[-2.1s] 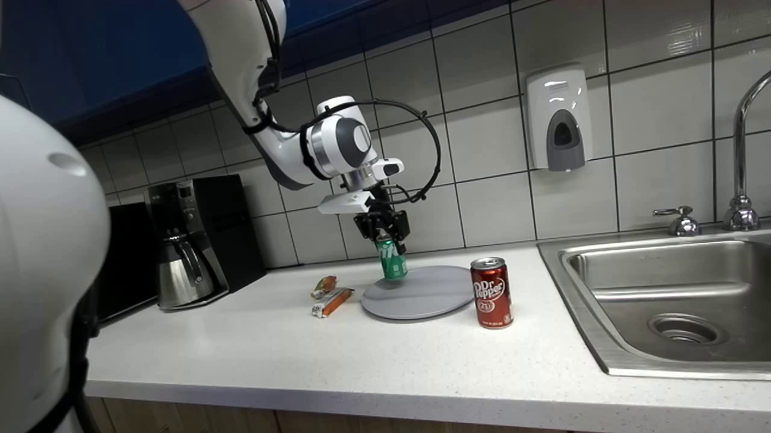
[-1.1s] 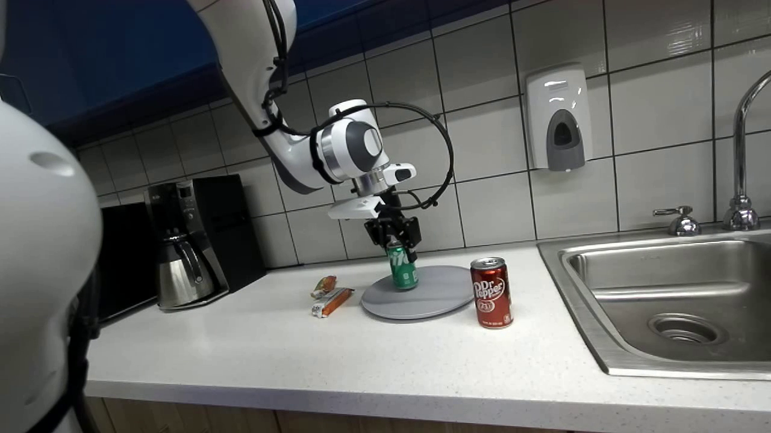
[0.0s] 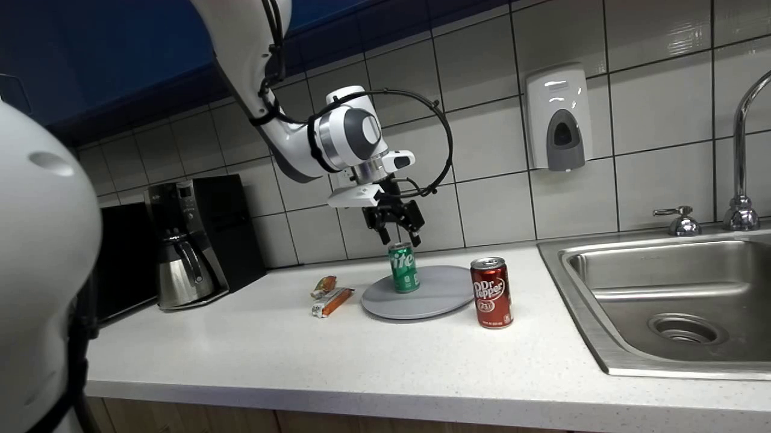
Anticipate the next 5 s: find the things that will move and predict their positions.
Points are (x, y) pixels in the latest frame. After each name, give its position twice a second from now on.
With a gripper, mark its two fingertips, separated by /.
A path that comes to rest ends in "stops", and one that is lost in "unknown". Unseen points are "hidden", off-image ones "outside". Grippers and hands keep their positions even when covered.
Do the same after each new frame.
gripper: (417, 244)/(387, 244) (420, 232)/(391, 231) (432, 228)/(403, 224) (447, 232)/(419, 226) (464, 237)/(437, 229) (474, 247)/(450, 235) (486, 259)/(462, 245) (492, 262)/(468, 248) (500, 271)/(475, 256) (499, 281)/(474, 267) (500, 287)/(476, 273)

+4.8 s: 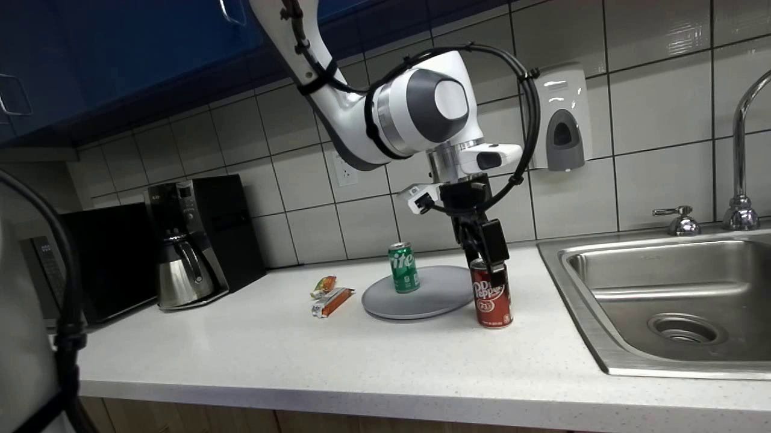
red Dr Pepper can: (492, 292) (490, 291) (487, 287) (480, 266) (469, 253) (456, 247) (455, 254) (454, 261) (451, 264) stops
gripper: (500, 286)/(475, 270) (497, 288)/(481, 278) (494, 282)/(478, 272) (488, 262)/(471, 253) (475, 246)/(458, 239) (462, 240)/(446, 235) (464, 246)/(447, 242) (461, 255)/(444, 252) (454, 259)/(436, 258) (456, 254)/(432, 253) (457, 243)/(431, 242)

